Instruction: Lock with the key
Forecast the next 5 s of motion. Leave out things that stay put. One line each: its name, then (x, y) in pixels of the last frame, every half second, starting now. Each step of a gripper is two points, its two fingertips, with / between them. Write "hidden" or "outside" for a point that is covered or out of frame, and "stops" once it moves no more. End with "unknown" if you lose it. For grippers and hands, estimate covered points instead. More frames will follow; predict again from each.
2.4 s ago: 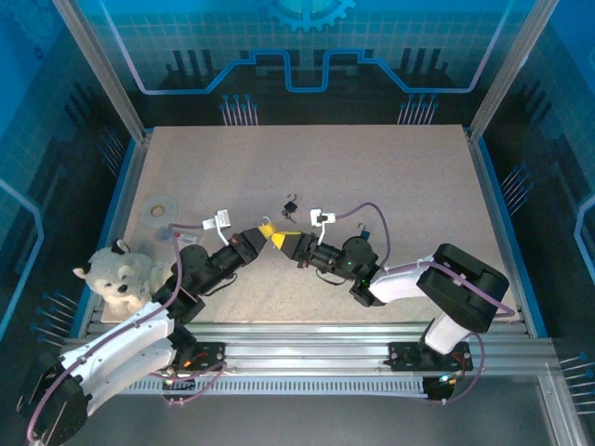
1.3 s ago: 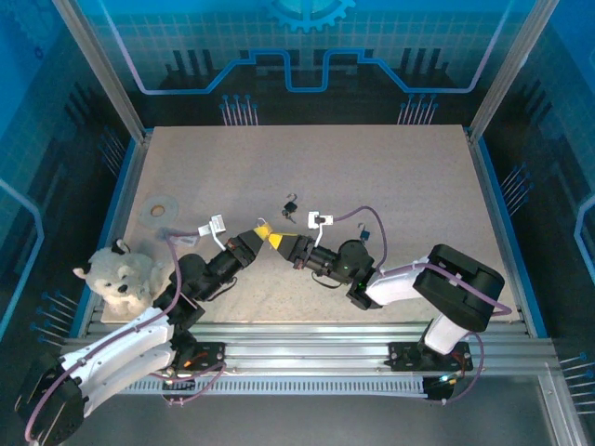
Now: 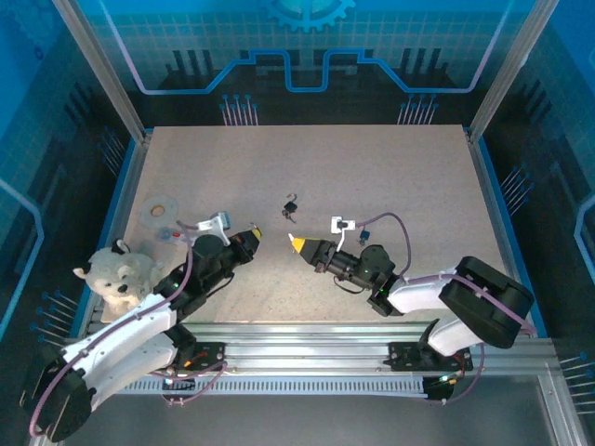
small silver key: (291, 238) (304, 236) (313, 250) (311, 262) (309, 267) (306, 269) (295, 267) (277, 264) (259, 260) (241, 249) hidden
robot's left gripper: (255, 233)/(255, 233) (253, 240)/(254, 239) (251, 238)/(252, 238) (251, 241)/(252, 241) (253, 239)/(253, 239) (251, 240)/(255, 240) (248, 242)/(254, 241) (241, 235)/(254, 233) (213, 236)/(241, 229) (195, 238)/(223, 225) (193, 239)/(221, 225)
robot's right gripper: (295, 240)/(295, 240) (307, 237)/(307, 237) (319, 253)/(319, 253) (317, 265)/(317, 265) (314, 268)/(314, 268) (312, 270)/(312, 270) (309, 272)/(309, 272) (304, 274)/(304, 274) (269, 267)/(269, 267) (244, 250)/(244, 250) (242, 250)/(242, 250)

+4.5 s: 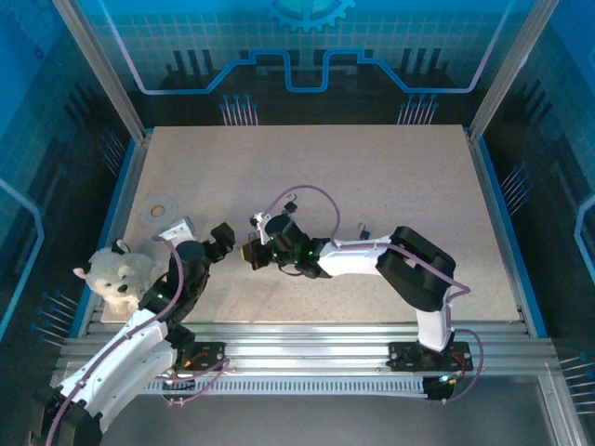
robot's right gripper: (244, 250)/(244, 250) (243, 250)/(243, 250) (244, 250)/(244, 250) (240, 252)/(252, 248) (241, 228)/(270, 218) (273, 204)/(304, 202) (277, 208)/(306, 207) (279, 211)/(301, 211) (282, 210)/(300, 211) (286, 205)/(300, 206) (288, 203)/(299, 203)

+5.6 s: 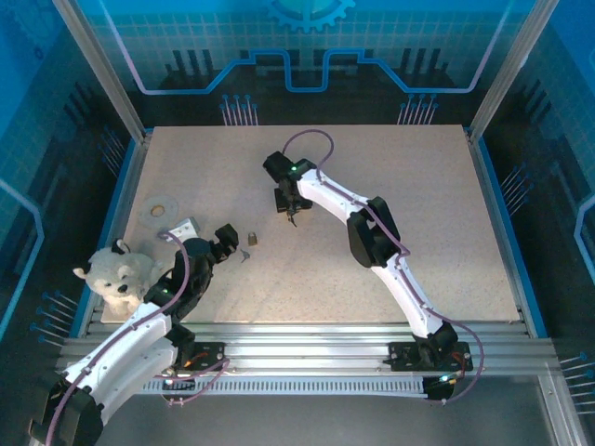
black padlock with keys: (292, 209) (293, 209) (294, 210) (295, 215) (295, 218) (295, 221) (296, 227) (297, 233) (296, 234) stops
robot's left gripper: (199, 241)/(226, 227) (199, 241)/(227, 227) (200, 241)/(227, 227) (200, 241)/(227, 227) (202, 241)/(229, 227) (212, 243)/(239, 230) (233, 237)/(258, 224) (254, 234)/(278, 222) (269, 229)/(287, 220) (275, 228)/(287, 222) (279, 227)/(285, 223)
robot's right gripper: (285, 208)/(300, 206) (289, 207)/(301, 207) (290, 207)/(301, 206) (291, 214)/(301, 212) (294, 220)/(303, 218) (296, 223)/(305, 221) (298, 234)/(307, 231) (297, 237)/(305, 234) (293, 238)/(302, 235) stops

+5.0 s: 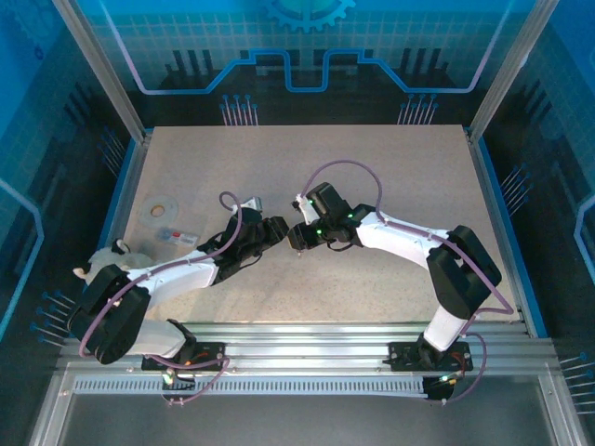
black padlock with keys: (293, 236) (292, 237) (291, 238) (291, 238) (289, 239) (287, 239) stops
robot's right gripper: (292, 240)/(300, 236) (290, 241)/(298, 237) (290, 242)/(298, 238) (289, 242)/(298, 238) (286, 242)/(297, 237) (284, 242)/(295, 237) (284, 243)/(292, 239) (283, 244)/(288, 242) stops

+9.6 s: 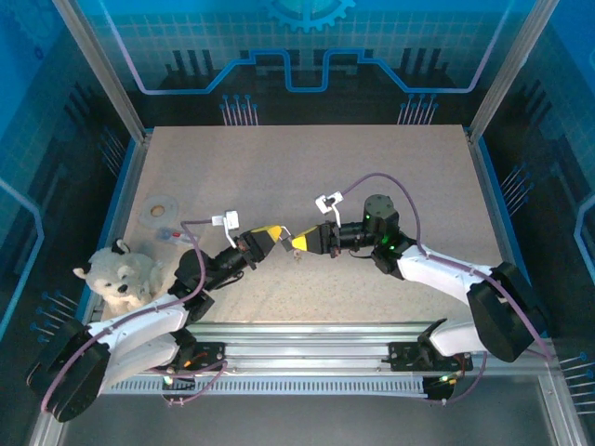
black padlock with keys: (288, 243) (286, 239) (287, 235) (289, 232) (290, 232) (291, 229) (292, 232) (295, 232) (301, 226) (308, 216) (310, 216)
robot's left gripper: (280, 229)/(280, 229) (278, 228)/(278, 228) (279, 225)/(279, 225) (281, 223)/(281, 223) (281, 223)/(281, 223) (281, 220)/(281, 220) (287, 229)/(287, 229) (285, 220)/(285, 220) (292, 215)/(292, 215) (298, 207)/(298, 207) (300, 205)/(300, 205)
robot's right gripper: (295, 241)/(295, 241) (291, 236)/(291, 236) (292, 230)/(292, 230) (293, 227)/(293, 227) (294, 227)/(294, 227) (294, 224)/(294, 224) (296, 210)/(296, 209) (316, 205)/(325, 196) (327, 219)/(343, 211) (325, 223)/(336, 217) (324, 222)/(331, 218)

